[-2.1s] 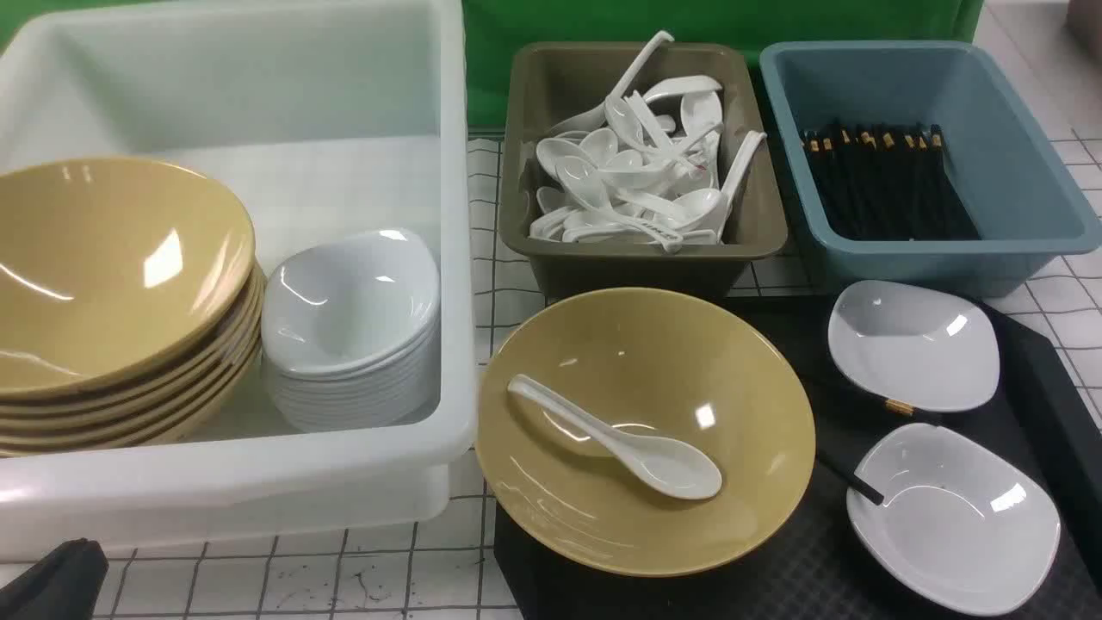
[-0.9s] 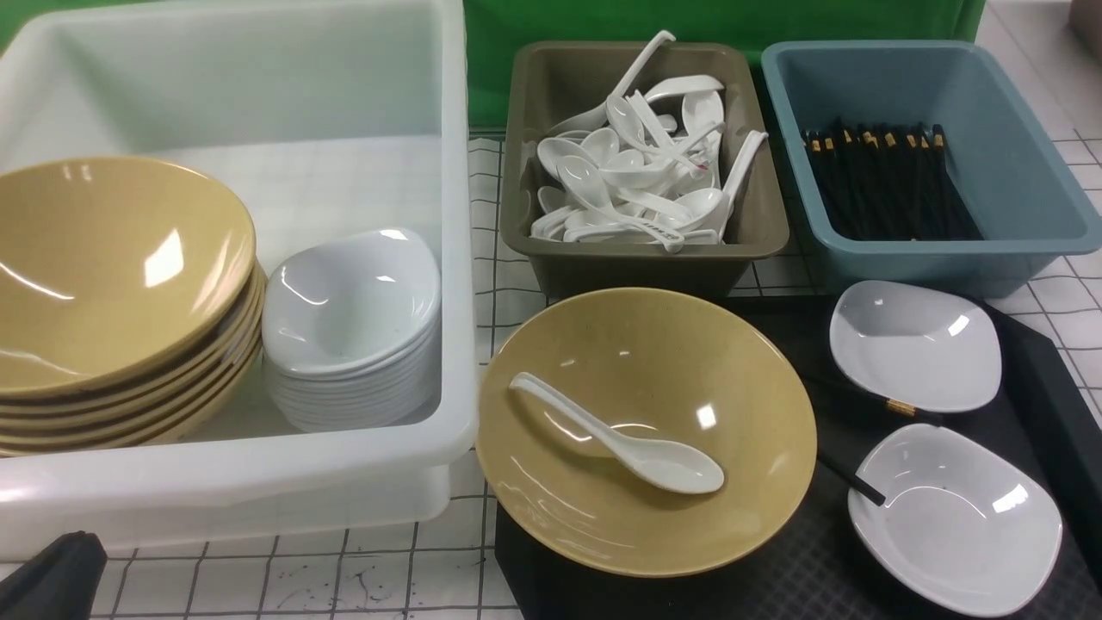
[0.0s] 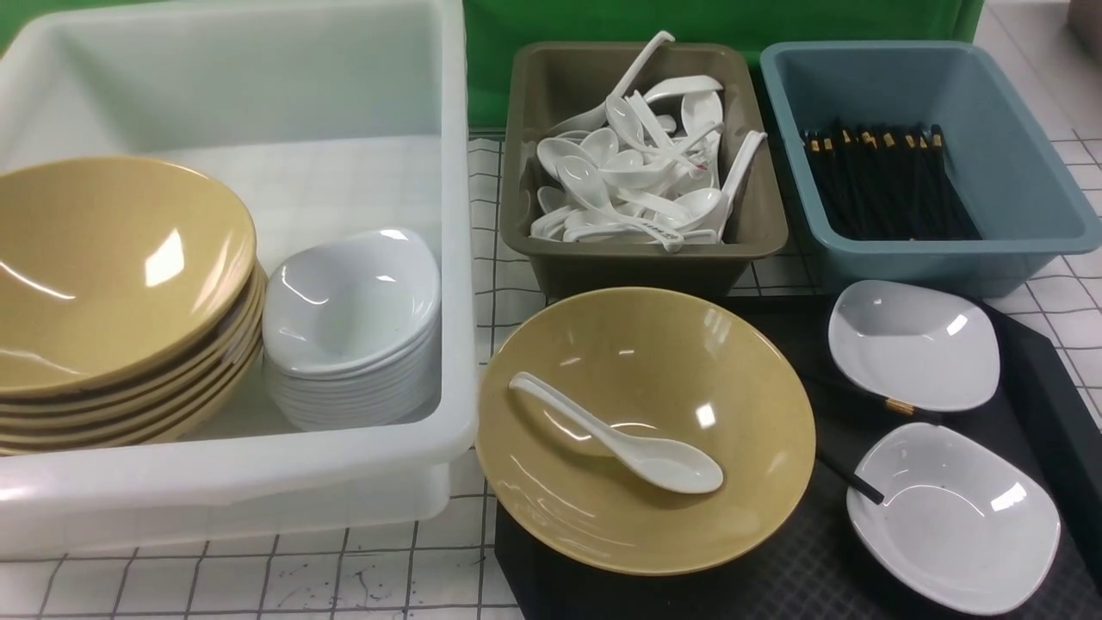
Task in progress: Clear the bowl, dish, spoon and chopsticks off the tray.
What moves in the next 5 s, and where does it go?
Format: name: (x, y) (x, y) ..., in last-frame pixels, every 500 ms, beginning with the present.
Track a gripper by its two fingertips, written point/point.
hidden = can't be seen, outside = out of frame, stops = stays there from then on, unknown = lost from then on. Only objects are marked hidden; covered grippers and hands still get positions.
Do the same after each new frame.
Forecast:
white soup spoon: (627, 441) (627, 441) (627, 441) hidden hidden (630, 143) hidden hidden hidden (630, 143) (630, 143)
large tan bowl: (646, 431) (646, 431) (646, 431) (646, 431) (646, 431) (646, 431) (646, 431) (688, 459) (524, 201) (162, 211) (76, 260)
robot's left gripper: outside (324, 196)/(324, 196) (611, 342)/(629, 376) (596, 425)/(593, 456) (648, 280)/(651, 291) (601, 146)/(633, 180) (552, 292)/(602, 342) (583, 360)/(597, 375) (478, 87)/(480, 88) outside outside
robot's right gripper: outside outside (1025, 522)/(1030, 518) (1015, 527)/(1019, 523) (1013, 522)/(1018, 518) (1013, 523)/(1017, 519) (1005, 526)/(1010, 522) (1004, 528)/(1009, 523) (1003, 531)/(1009, 526) (1001, 530)/(1007, 525) (972, 539)/(1007, 521)

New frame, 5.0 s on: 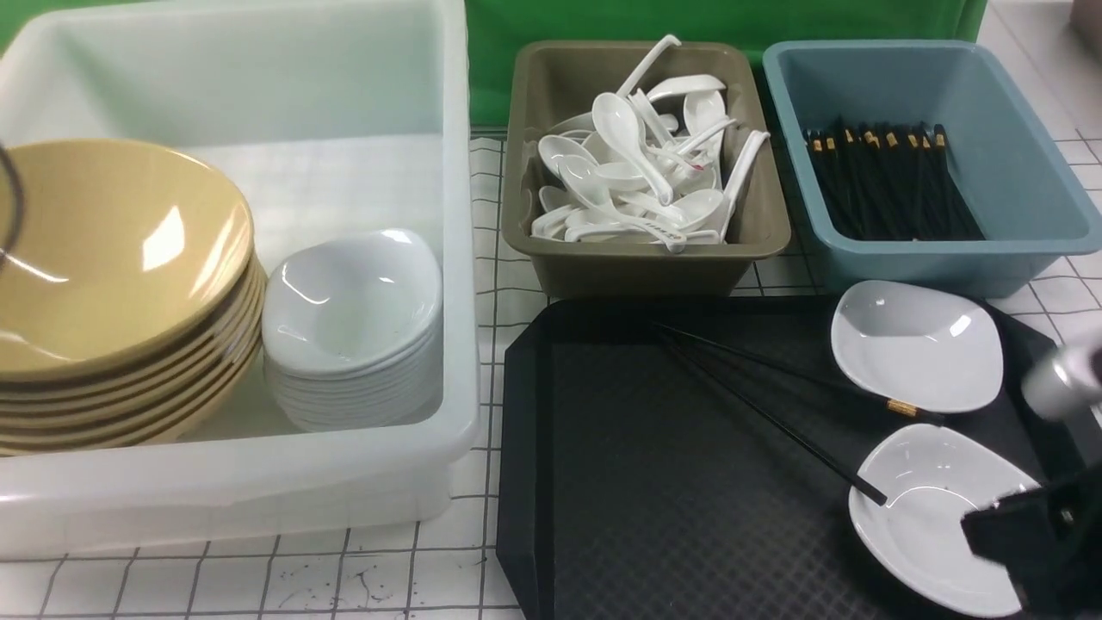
black chopstick: (775, 424) (775, 424) (775, 424) (768, 370) (892, 72) (893, 118) (895, 164) (895, 183) stops
black chopstick with gold band: (797, 370) (797, 370) (797, 370) (797, 370) (797, 370) (793, 380) (789, 389) (767, 316) (834, 102) (899, 181) (899, 181)
robot's left gripper: outside outside (55, 459)/(81, 463) (53, 400)/(79, 404) (58, 389)/(84, 393) (62, 395)/(88, 399) (71, 395)/(96, 398) (70, 391)/(96, 394) (87, 410)/(111, 413) (82, 407)/(106, 410) outside
robot's right gripper: (972, 539)/(1007, 521) (880, 441)/(937, 411) (755, 444)/(792, 415) (796, 409)/(803, 401) (874, 89)/(902, 85) (774, 249)/(816, 213) (764, 397)/(795, 367) (716, 351)/(722, 344) (813, 37)/(827, 30) (901, 228)/(966, 219) (937, 381)/(1009, 389)

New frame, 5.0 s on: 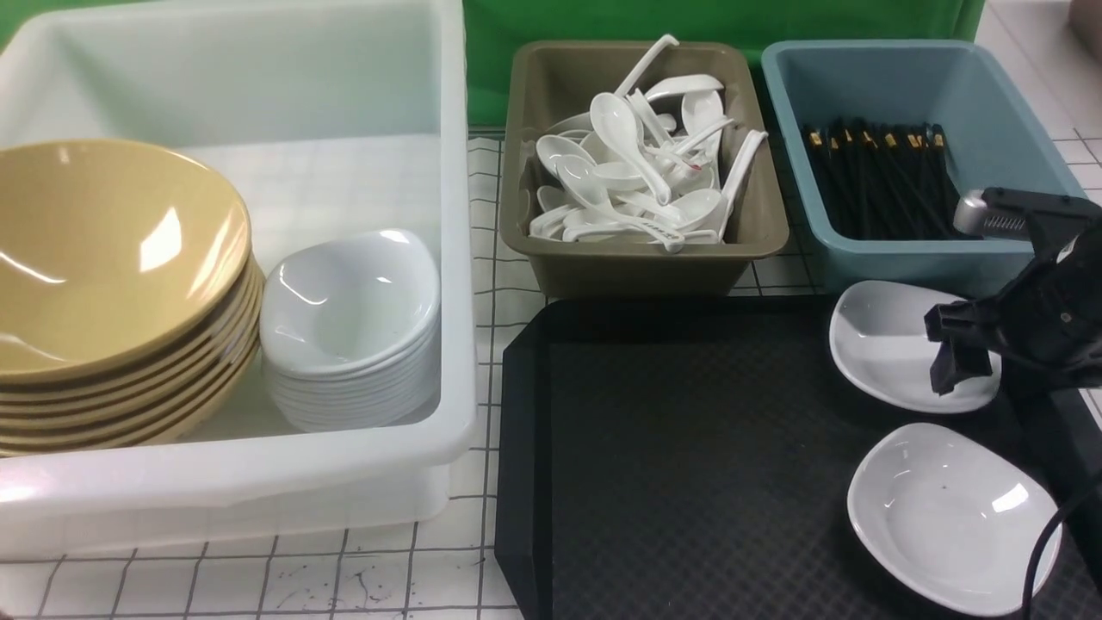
small white dish: (914, 346) (903, 348) (721, 285) (431, 271) (352, 289) stops
small white dish: (954, 518) (957, 523) (957, 524) (957, 524) (957, 524) (942, 524) (833, 402) (570, 232) (362, 268) (348, 289) (348, 289)
robot's left gripper: outside outside outside outside outside outside outside outside outside (25, 524)/(52, 528) (25, 524)/(52, 528)
robot's right gripper: (937, 381)/(1009, 389) (952, 345)/(969, 346) (758, 224)/(767, 224) (440, 210)/(456, 207) (696, 236)/(740, 209) (980, 507)/(1029, 489) (942, 484)/(958, 479) (583, 159)/(593, 155) (413, 209)/(452, 196) (700, 134)/(705, 130) (841, 470)/(845, 464)

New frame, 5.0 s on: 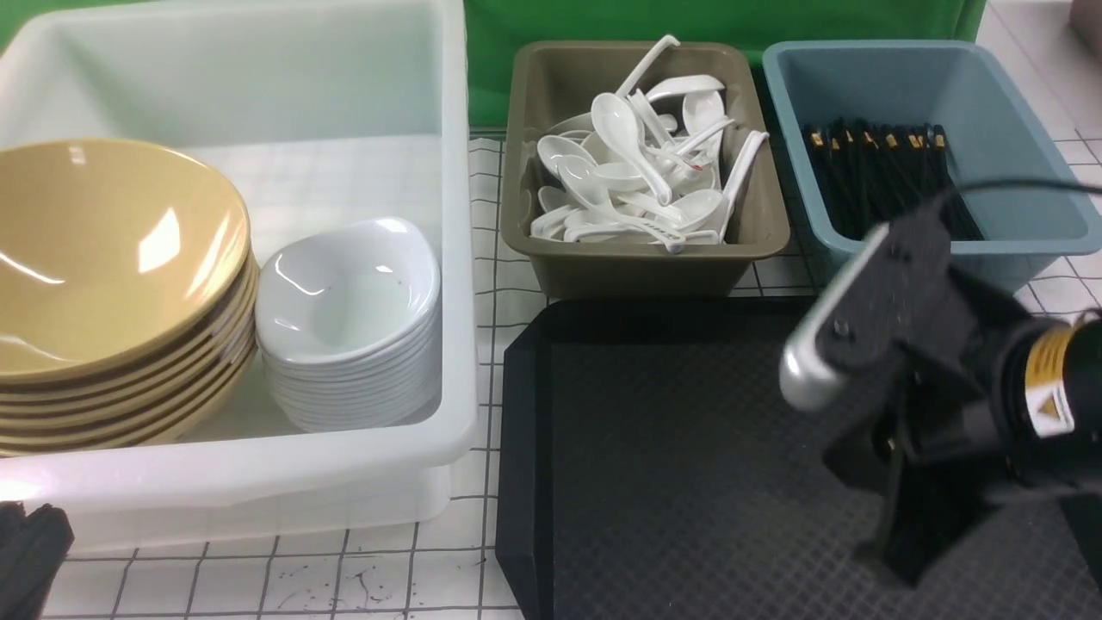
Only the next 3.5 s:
robot's left gripper: (25, 524)/(52, 528) (28, 525)/(55, 529) (31, 526)/(57, 530) (31, 526)/(57, 530) (31, 526)/(57, 530) (91, 574)/(114, 575) (88, 567)/(110, 566) (89, 567)/(111, 566)
robot's right gripper: (831, 455)/(835, 450) (1047, 468)/(1052, 464) outside outside stops

